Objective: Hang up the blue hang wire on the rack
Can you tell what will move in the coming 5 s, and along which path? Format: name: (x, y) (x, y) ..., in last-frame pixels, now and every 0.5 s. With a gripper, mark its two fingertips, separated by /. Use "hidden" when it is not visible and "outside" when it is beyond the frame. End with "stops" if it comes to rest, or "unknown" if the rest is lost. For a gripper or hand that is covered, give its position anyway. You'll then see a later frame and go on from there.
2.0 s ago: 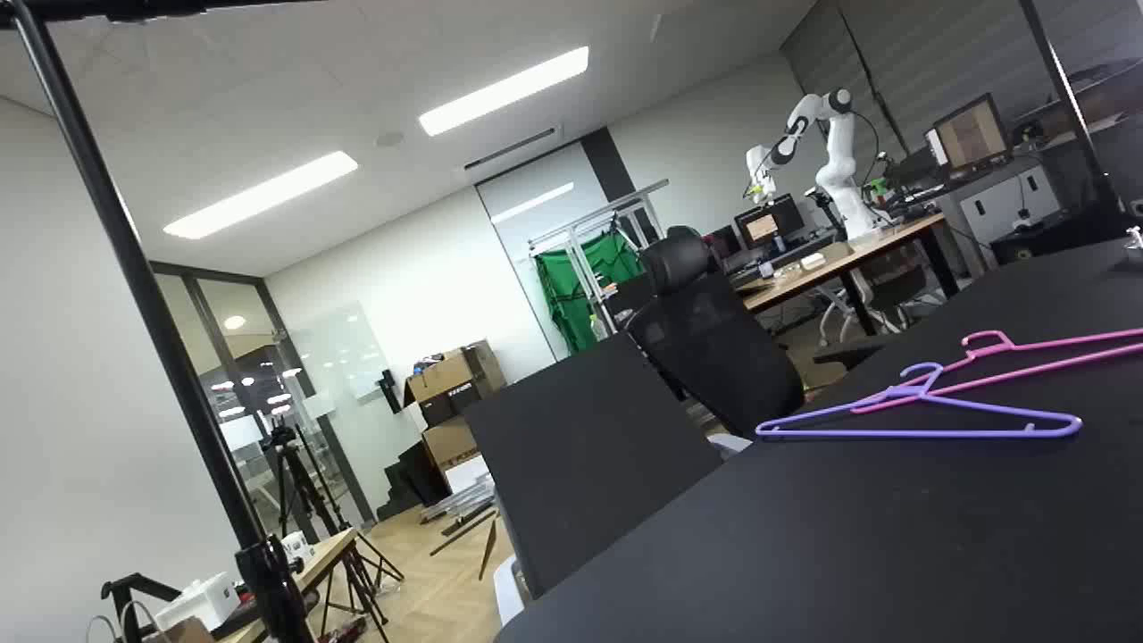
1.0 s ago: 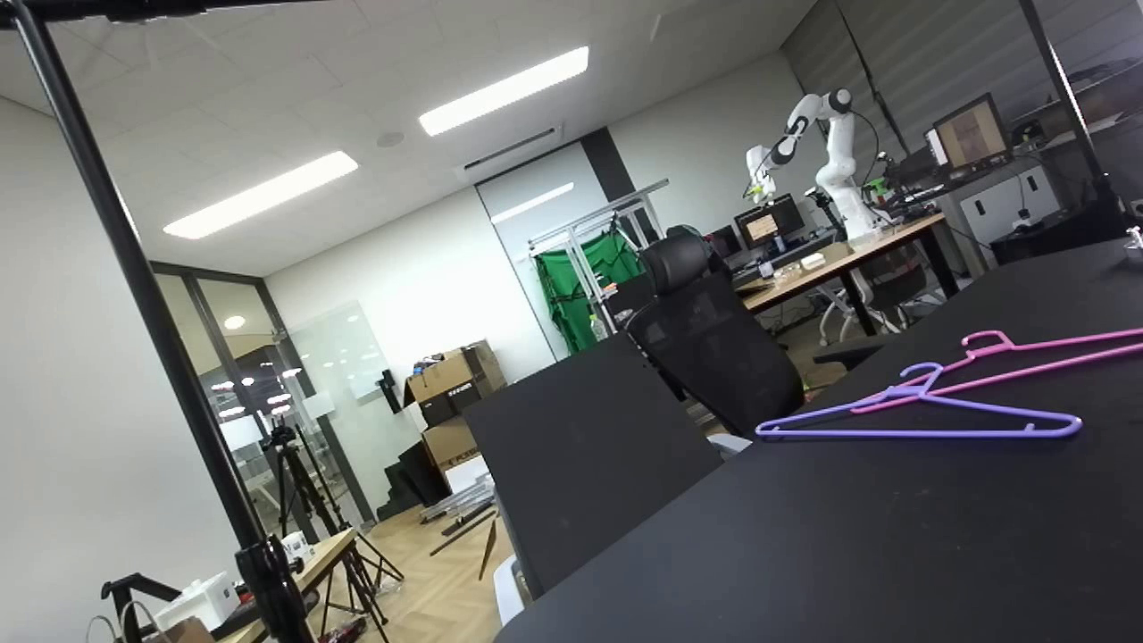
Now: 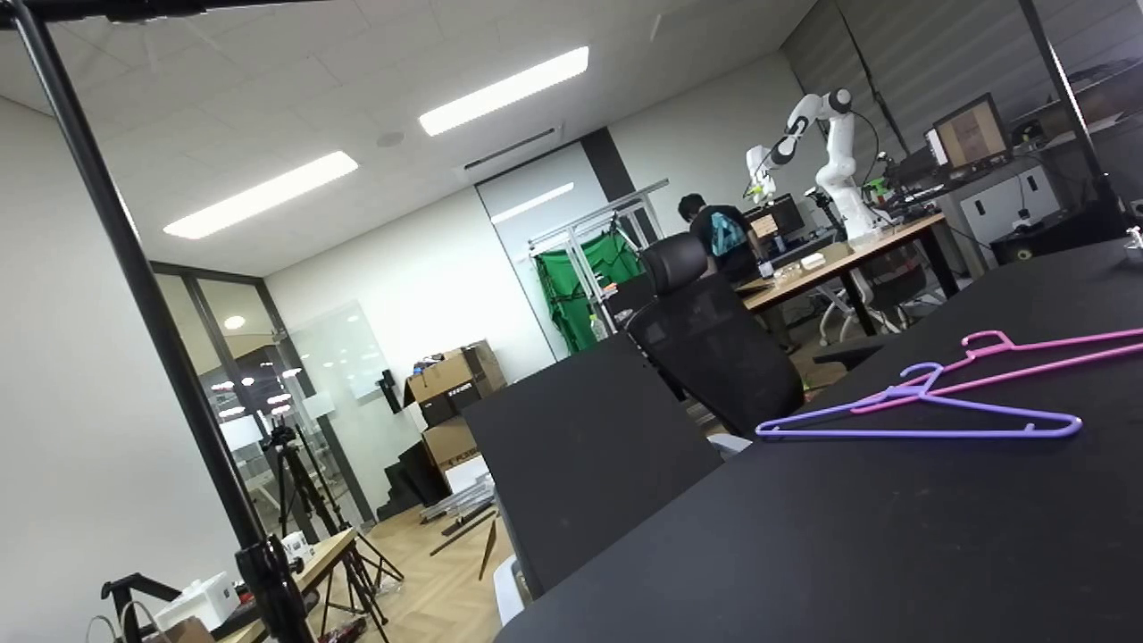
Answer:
gripper: outside outside outside outside outside outside (1041, 115)/(1033, 125) (948, 220)/(920, 240) (952, 311)/(909, 330) (973, 361)/(925, 382) (979, 388)/(940, 406)

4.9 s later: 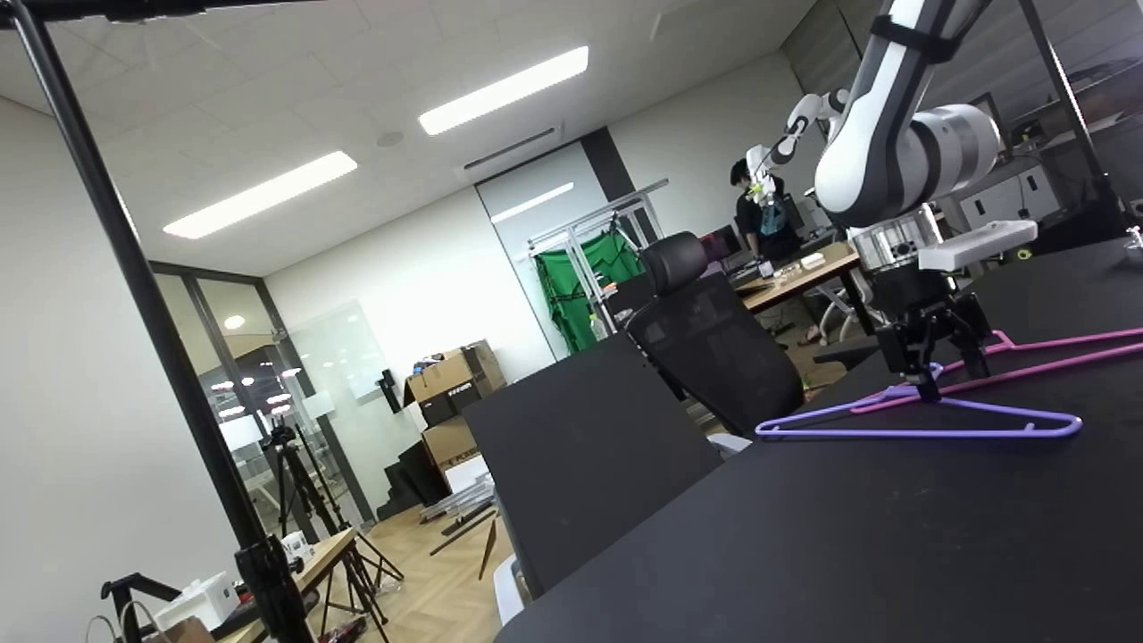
blue-purple plastic hanger: (918, 411) (918, 411) (928, 395) (968, 302) (1005, 175) (999, 71) (960, 19) (937, 14) (905, 13) (865, 9) (825, 4)
gripper: (979, 379)/(933, 399) (974, 401)/(953, 410) (966, 399)/(962, 401) (1004, 282)/(1000, 285) (1058, 125)/(1056, 130) outside outside outside outside outside outside

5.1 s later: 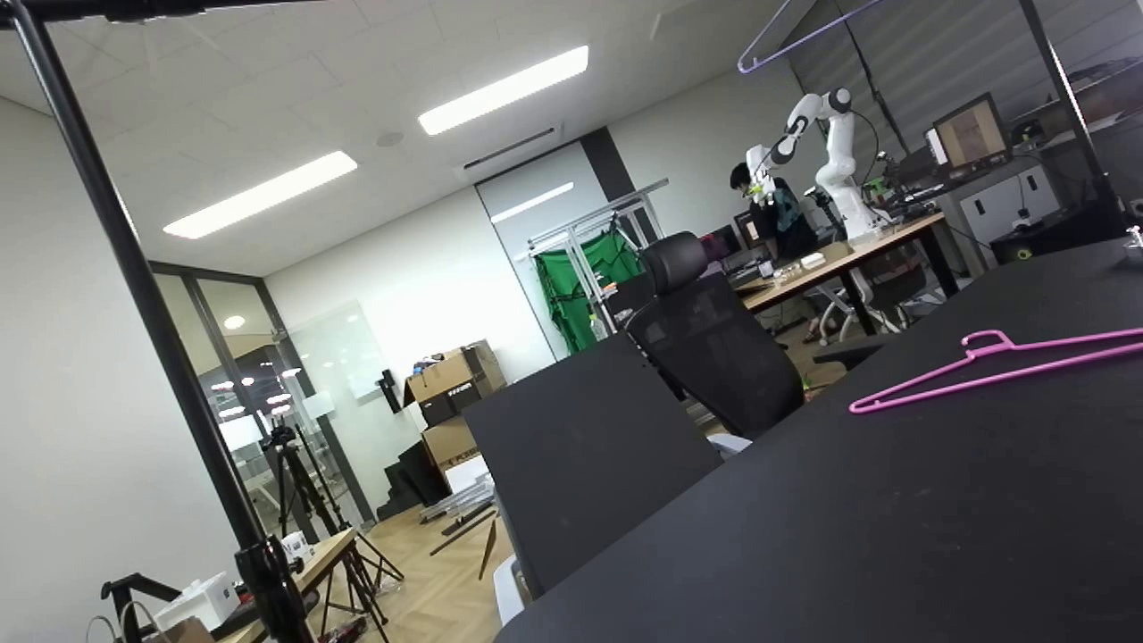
blue-purple plastic hanger: (820, 4) (818, 4) (816, 4) (815, 4) (820, 9) (823, 9) (825, 9) (824, 10) (817, 12) (804, 8) (795, 9)

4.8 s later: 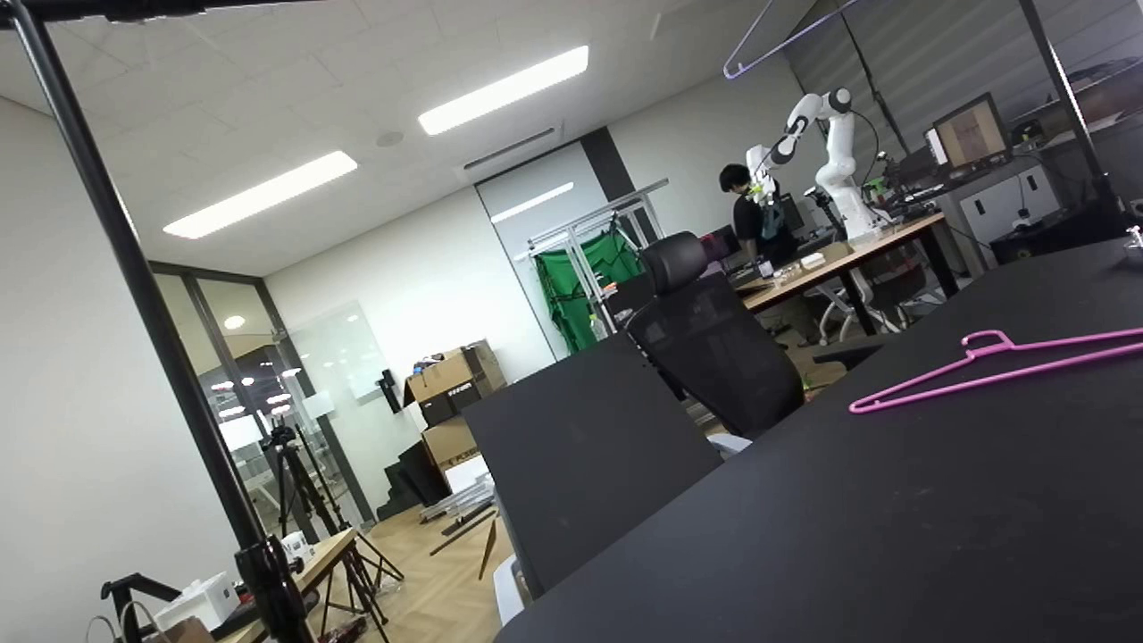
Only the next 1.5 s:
blue-purple plastic hanger: (797, 4) (793, 17) (790, 30) (792, 31)
gripper: outside outside outside outside/(839, 5)

